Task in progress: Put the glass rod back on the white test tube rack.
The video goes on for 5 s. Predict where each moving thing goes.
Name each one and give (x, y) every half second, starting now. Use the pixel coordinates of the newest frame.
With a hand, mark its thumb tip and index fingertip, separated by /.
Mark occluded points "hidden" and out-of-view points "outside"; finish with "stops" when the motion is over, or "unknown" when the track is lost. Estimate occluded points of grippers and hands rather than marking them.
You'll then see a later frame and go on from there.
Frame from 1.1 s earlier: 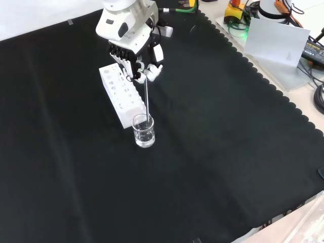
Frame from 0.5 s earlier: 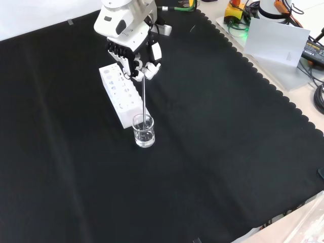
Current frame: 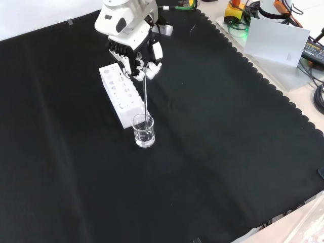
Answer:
glass rod: (146, 102) (140, 94) (134, 82) (127, 70) (122, 61) (122, 60) (122, 62) (122, 63) (121, 70) (120, 75) (120, 81)
white robot hand: (147, 74)/(142, 76) (141, 65)/(136, 68) (135, 54)/(130, 56) (129, 41)/(123, 42) (125, 32)/(119, 33) (124, 30)/(118, 31) (124, 32)/(118, 33) (124, 34)/(118, 35) (122, 40)/(117, 41) (122, 46)/(116, 47) (120, 51)/(115, 53)

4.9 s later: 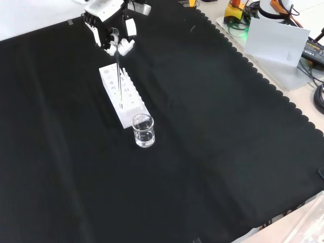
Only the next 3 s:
glass rod: (119, 80) (122, 85) (123, 89) (122, 90) stops
white robot hand: (120, 50)/(115, 51) (121, 57)/(116, 58) (122, 61)/(117, 62) (122, 62)/(114, 64) (121, 61)/(108, 65) (121, 60)/(103, 66) (118, 52)/(99, 58)

